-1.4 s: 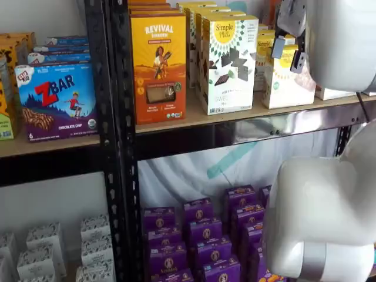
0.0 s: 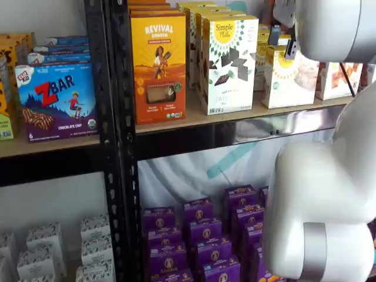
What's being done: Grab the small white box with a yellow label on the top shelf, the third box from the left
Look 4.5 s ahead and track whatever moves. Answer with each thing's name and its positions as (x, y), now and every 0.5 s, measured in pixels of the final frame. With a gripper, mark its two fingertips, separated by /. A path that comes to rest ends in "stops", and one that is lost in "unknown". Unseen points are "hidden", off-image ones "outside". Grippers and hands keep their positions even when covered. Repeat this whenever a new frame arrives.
small white box with yellow label: (290, 76) (290, 76) (290, 76) (290, 76) (291, 77) (291, 77) (292, 77) (293, 78) (296, 80) (299, 84)
robot gripper: (272, 45)/(290, 59) (275, 47)/(292, 61) (276, 49)/(294, 64) (277, 51)/(293, 66) (279, 54)/(290, 67) (281, 55)/(287, 68) (281, 57)/(286, 69) (282, 57)/(288, 69) (285, 59)/(290, 71) (288, 63)/(293, 75)

